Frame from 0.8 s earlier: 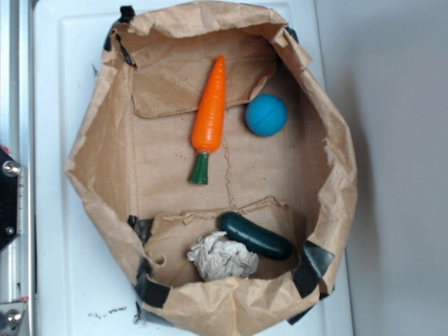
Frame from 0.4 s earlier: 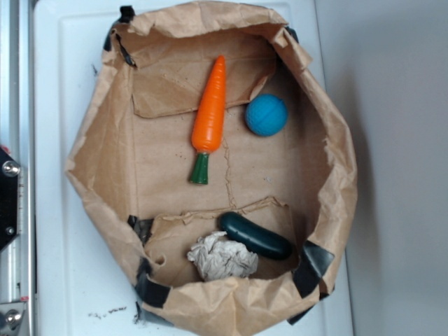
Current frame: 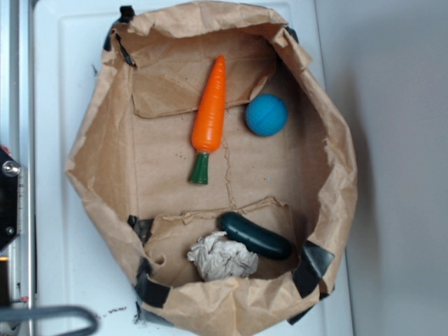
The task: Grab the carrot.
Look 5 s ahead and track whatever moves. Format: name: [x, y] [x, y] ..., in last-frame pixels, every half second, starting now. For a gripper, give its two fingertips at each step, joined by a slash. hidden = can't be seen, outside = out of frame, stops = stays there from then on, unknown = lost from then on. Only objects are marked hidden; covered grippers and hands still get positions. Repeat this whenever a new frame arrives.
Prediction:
orange toy carrot: [209, 120] [209, 120] [209, 120] [209, 120] [209, 120] [210, 120] [210, 120] [211, 121] [212, 120] [211, 125] [135, 148]
black robot gripper: outside outside [151, 161]/[203, 237] [152, 138]/[216, 207] [154, 114]/[229, 177] [160, 105]/[234, 161] [169, 106]/[233, 156] [178, 106]/[233, 150] [190, 110]/[229, 142] [194, 119]/[224, 146] [117, 142]/[149, 170]

